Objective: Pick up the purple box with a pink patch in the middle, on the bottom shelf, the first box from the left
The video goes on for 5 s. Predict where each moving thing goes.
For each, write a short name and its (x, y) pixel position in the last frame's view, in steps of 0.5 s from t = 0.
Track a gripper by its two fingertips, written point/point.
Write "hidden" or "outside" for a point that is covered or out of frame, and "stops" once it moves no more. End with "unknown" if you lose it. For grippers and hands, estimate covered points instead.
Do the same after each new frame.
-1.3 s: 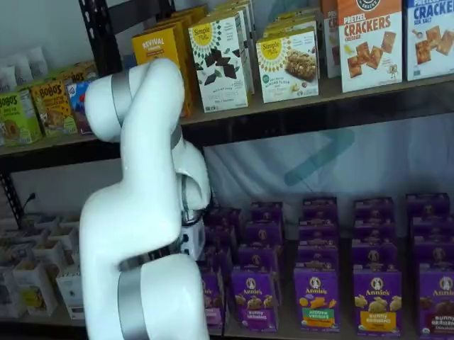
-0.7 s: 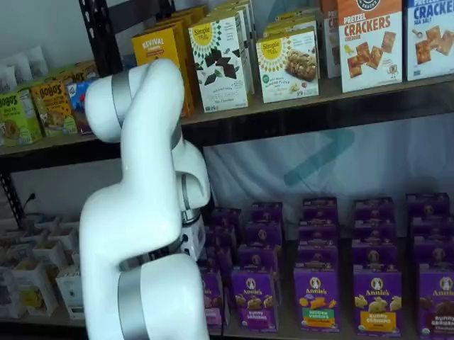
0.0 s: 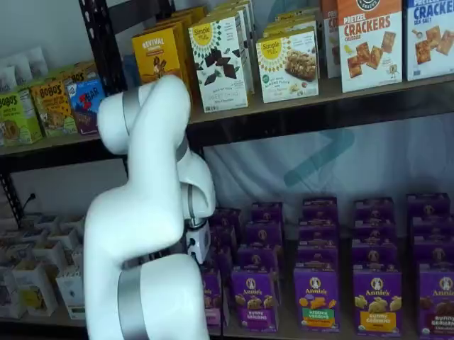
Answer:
gripper: (199, 281)/(207, 260) (205, 283)/(212, 262) (207, 288)/(214, 267) (206, 294)/(213, 273) (206, 297)/(214, 275) (207, 295)/(213, 279) (207, 295)/(212, 278) (208, 295)/(212, 282) stops

